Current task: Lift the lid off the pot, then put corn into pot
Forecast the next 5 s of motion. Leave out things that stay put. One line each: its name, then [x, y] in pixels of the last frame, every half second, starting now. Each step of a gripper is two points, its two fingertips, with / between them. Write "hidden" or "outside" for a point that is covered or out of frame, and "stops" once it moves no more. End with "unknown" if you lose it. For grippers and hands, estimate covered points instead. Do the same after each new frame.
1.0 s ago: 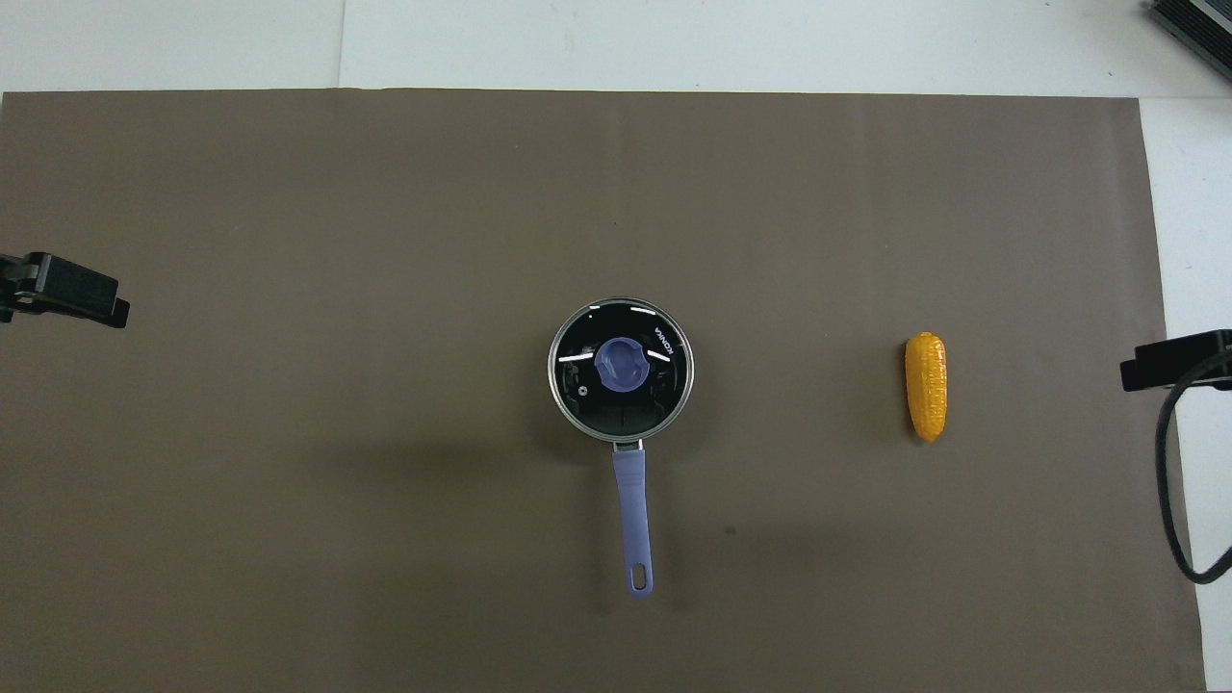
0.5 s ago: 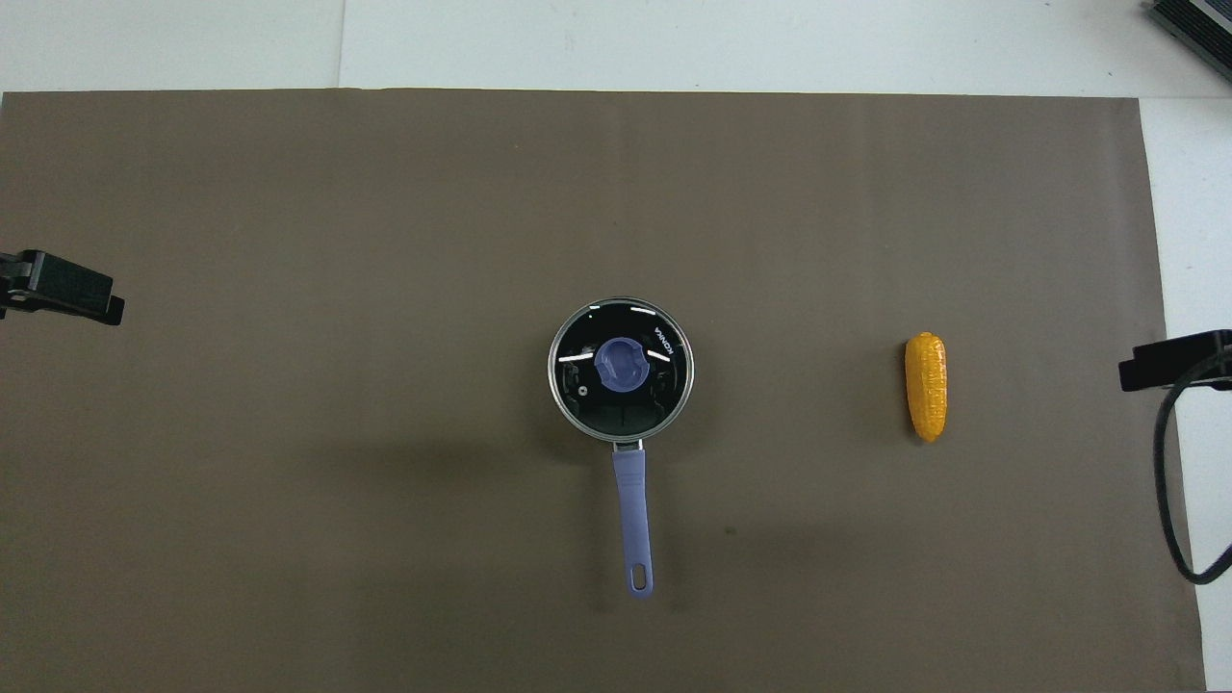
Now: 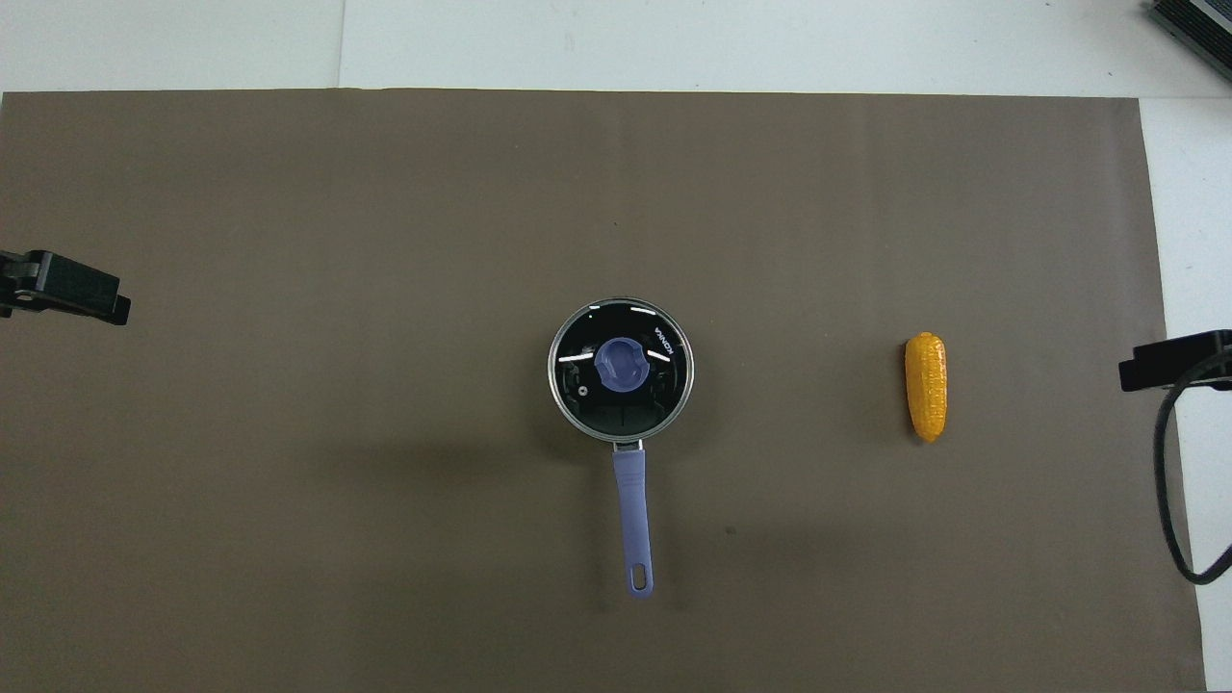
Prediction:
glass lid with blue knob: [620, 368] [620, 368] [620, 368] [620, 368] [620, 368] [620, 368] [620, 368] [620, 368] [597, 326] [501, 276] [399, 266]
yellow corn cob: [926, 385] [926, 385] [926, 385] [926, 385] [926, 385] [926, 385] [926, 385] [924, 387] [933, 375] [971, 345] [855, 337]
robot's left gripper: [132, 313]/[23, 305] [279, 322]/[180, 301] [409, 341]/[314, 328] [528, 360]/[441, 367] [604, 350]/[527, 373] [645, 360]/[573, 385] [654, 359]/[588, 383] [643, 359]/[599, 377] [618, 308]/[571, 331] [512, 256]/[462, 280] [388, 252]/[337, 271]
robot's right gripper: outside/[1131, 377] outside/[1132, 382] [1181, 368]/[1073, 371] [1048, 329]/[965, 332] [954, 315]/[886, 319] [941, 341]/[876, 344] [943, 350]/[879, 353] [926, 355]/[898, 356] [934, 343]/[905, 344] [976, 302]/[943, 304] [832, 294]/[798, 294]

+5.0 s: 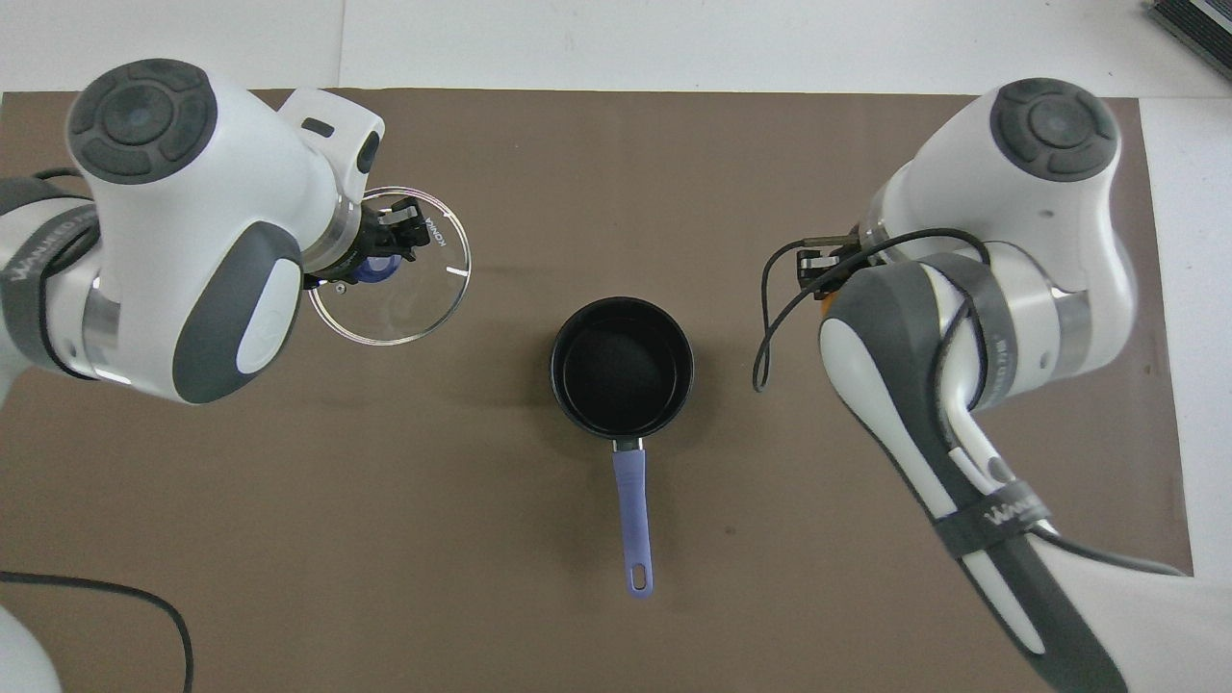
glass lid with blue knob: [391, 266] [318, 296] [212, 352] [196, 387] [219, 405] stops
yellow corn cob: [845, 337] [757, 350] [646, 368] [622, 377] stops
robot's left gripper: [376, 253]/[325, 272] [260, 321]/[206, 331] [186, 368]/[134, 373] [219, 401]/[173, 405] [228, 400]/[154, 402] [201, 360]/[119, 360] [247, 323]/[160, 324] [211, 306]/[113, 304] [156, 317]/[49, 307] [149, 317]/[43, 307] [136, 320]/[27, 311]
robot's right gripper: [816, 297]/[782, 296] [690, 314]/[658, 311] [644, 323]/[613, 321] [640, 332]/[610, 329] [636, 345]/[603, 342] [661, 344]/[592, 337] [721, 301]/[646, 286] [916, 299]/[830, 285] [1101, 302]/[1005, 292] [1178, 334]/[1068, 324] [1221, 364]/[1108, 352]

